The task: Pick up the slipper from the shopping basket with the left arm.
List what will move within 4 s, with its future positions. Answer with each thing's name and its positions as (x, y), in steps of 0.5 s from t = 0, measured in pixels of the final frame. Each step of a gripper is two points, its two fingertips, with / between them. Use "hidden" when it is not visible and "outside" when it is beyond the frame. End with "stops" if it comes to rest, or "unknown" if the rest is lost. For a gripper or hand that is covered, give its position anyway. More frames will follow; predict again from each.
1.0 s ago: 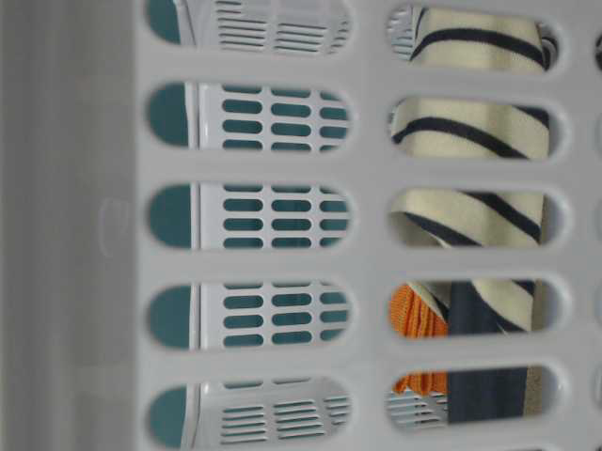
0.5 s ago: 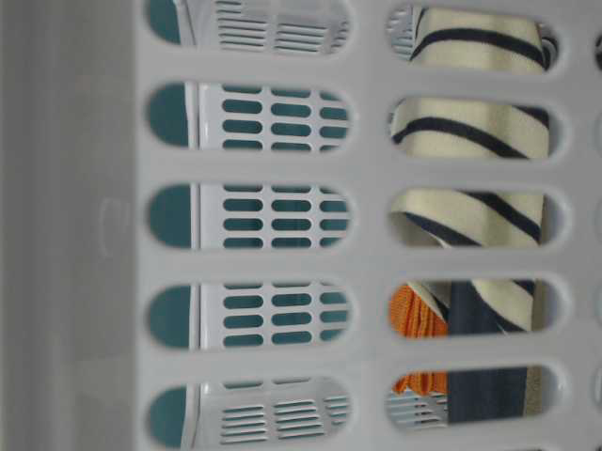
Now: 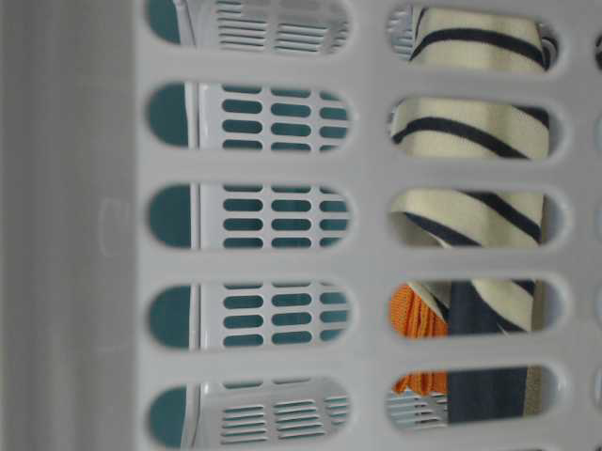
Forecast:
cream and navy striped slipper: (478, 214) (480, 215) (483, 216) (482, 212) (468, 193) hidden hidden (141, 254) (169, 277)
left gripper: outside outside outside (490, 145)/(472, 206) (461, 150)/(459, 195) outside outside outside outside

